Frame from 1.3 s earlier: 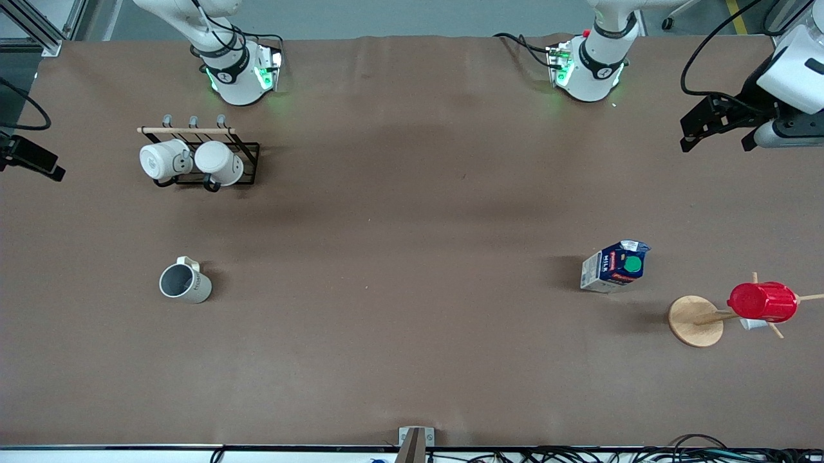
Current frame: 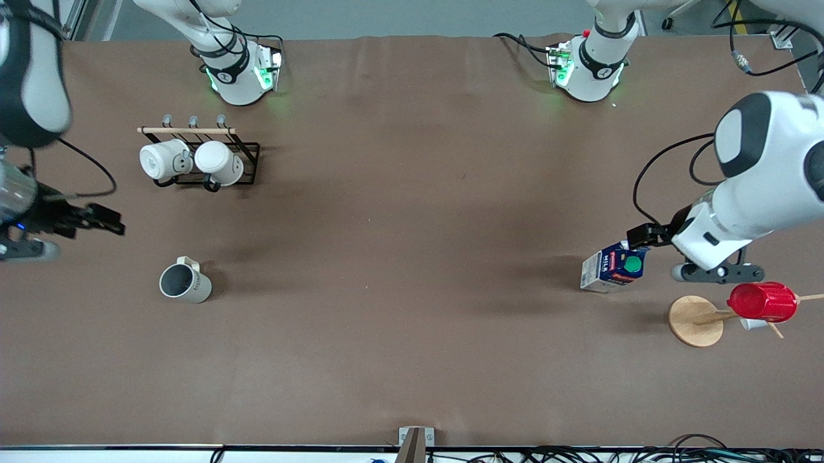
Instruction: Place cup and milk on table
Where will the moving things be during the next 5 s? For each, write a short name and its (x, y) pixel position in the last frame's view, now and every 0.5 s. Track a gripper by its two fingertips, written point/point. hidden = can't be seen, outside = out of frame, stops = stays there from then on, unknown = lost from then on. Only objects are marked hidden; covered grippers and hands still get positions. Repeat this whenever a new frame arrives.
grey mug: (185, 280) (185, 280) (185, 280) (190, 278) (243, 268) (339, 245) (411, 236) (421, 234) stops
blue and white milk carton: (614, 266) (614, 266) (614, 266) (614, 266) (614, 266) (616, 268) (612, 273) (581, 267) (533, 259) (492, 251) (476, 245)
robot's left gripper: (631, 246)/(675, 247) (613, 259)/(653, 263) (607, 266)/(645, 271) (610, 262)/(646, 268) (612, 260)/(640, 265) (615, 261)/(633, 264) (616, 263)/(632, 266) (580, 259)/(596, 260) (530, 251)/(545, 250) (486, 244)/(501, 242) (467, 237)/(482, 235)
robot's right gripper: (76, 233)/(121, 230) (129, 277)/(167, 270) (154, 286)/(187, 279) (171, 283)/(176, 282) (191, 270)/(193, 270) (322, 240)/(324, 241) (398, 229)/(399, 230) (408, 228)/(413, 229) (374, 227)/(403, 240) (191, 220)/(235, 240) (23, 176)/(75, 186)

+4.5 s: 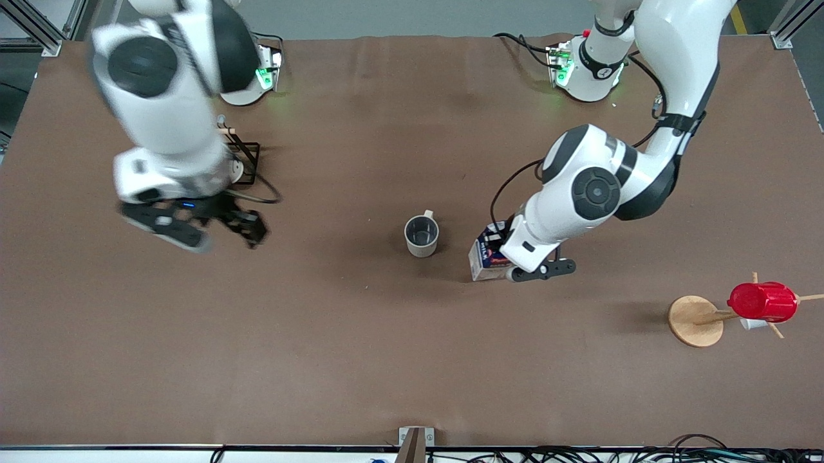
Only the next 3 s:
blue and white milk carton: (493, 252) (478, 246) (463, 239) stops
robot's left gripper: (490, 245)/(504, 243) (468, 237)/(483, 235) (453, 229)/(468, 228) (445, 225)/(462, 225) (440, 232)/(479, 231) (559, 239)/(610, 237) (661, 201)/(719, 204)
robot's right gripper: (209, 223)/(253, 243) (36, 179)/(88, 191) (28, 174)/(80, 183) (33, 174)/(85, 184) stops

